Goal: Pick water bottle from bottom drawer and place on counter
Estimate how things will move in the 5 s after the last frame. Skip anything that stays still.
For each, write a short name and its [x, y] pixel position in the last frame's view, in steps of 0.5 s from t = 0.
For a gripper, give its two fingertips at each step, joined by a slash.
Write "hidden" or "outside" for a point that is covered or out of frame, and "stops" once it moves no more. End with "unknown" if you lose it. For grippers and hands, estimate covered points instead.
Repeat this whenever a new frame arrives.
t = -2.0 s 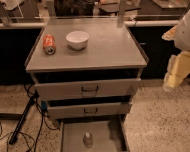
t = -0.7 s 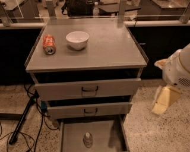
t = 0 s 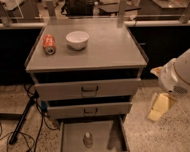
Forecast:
robot gripper: [149, 121]/[151, 71] [141, 129]/[144, 80] [134, 136]/[139, 89] [130, 140]/[135, 96] [126, 144]/[132, 100] [121, 148]/[126, 107] [115, 151]/[120, 113] [113, 151]/[118, 116] [111, 151]/[115, 120] [109, 151]/[112, 123] [107, 151]/[110, 126]

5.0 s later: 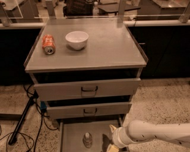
robot gripper: [107, 151]/[110, 126] [105, 151]/[108, 126] [102, 151]/[105, 126] [98, 151]/[102, 125] [96, 151]/[101, 125] [97, 151]/[102, 124] [97, 151]/[102, 123] [97, 151]/[102, 125] [97, 151]/[102, 126] [95, 151]/[101, 127] [95, 151]/[100, 128]

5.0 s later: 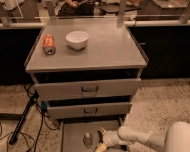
robot gripper: [95, 151]/[100, 128] [94, 151]/[99, 128] [92, 151]/[97, 128] [90, 151]/[95, 128] [86, 151]/[92, 128] [84, 151]/[90, 128] [83, 151]/[88, 129] [83, 147]/[87, 132] [83, 144]/[85, 134] [83, 142]/[86, 134] [83, 142]/[85, 134]

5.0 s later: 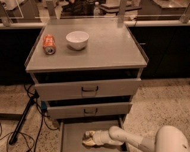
clear plastic water bottle: [88, 140] [88, 138] [87, 137] [88, 135] [90, 132] [93, 129] [95, 125] [97, 124] [100, 122] [102, 120] [103, 117]
robot gripper: [83, 142]/[85, 134] [83, 139]/[85, 131] [82, 137]/[85, 130] [83, 136]/[86, 129] [85, 134]/[88, 126] [87, 130]/[91, 122] [90, 126]/[93, 118] [92, 125]/[95, 117] [94, 123]/[97, 115] [96, 121]/[99, 112] [97, 118]/[101, 109]

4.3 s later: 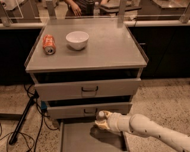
clear plastic water bottle: [101, 121] [103, 118] [104, 115] [106, 112] [107, 109] [108, 105] [112, 97] [115, 91] [118, 88] [124, 80] [129, 75]
robot gripper: [95, 122]/[99, 113] [97, 119]/[100, 110] [98, 115]/[102, 107] [99, 113]/[103, 104] [100, 111]/[104, 101] [102, 107]/[106, 96] [105, 99]/[110, 88] [108, 93]/[113, 82] [111, 91]/[116, 79] [116, 83]/[122, 71] [121, 77]/[128, 65]

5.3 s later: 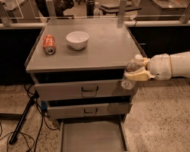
clear plastic water bottle: [132, 72] [139, 59] [143, 50] [141, 36] [137, 30] [130, 27] [123, 28] [116, 31] [113, 34] [111, 36] [111, 38]
robot gripper: [125, 75]/[131, 62] [131, 61]/[139, 49] [136, 52]/[143, 40] [135, 37]/[142, 26] [131, 30]/[137, 20] [125, 27]/[130, 17] [117, 29]/[122, 19] [110, 32]/[115, 22] [107, 34]/[112, 24] [106, 36]/[111, 27] [105, 38]/[110, 28]

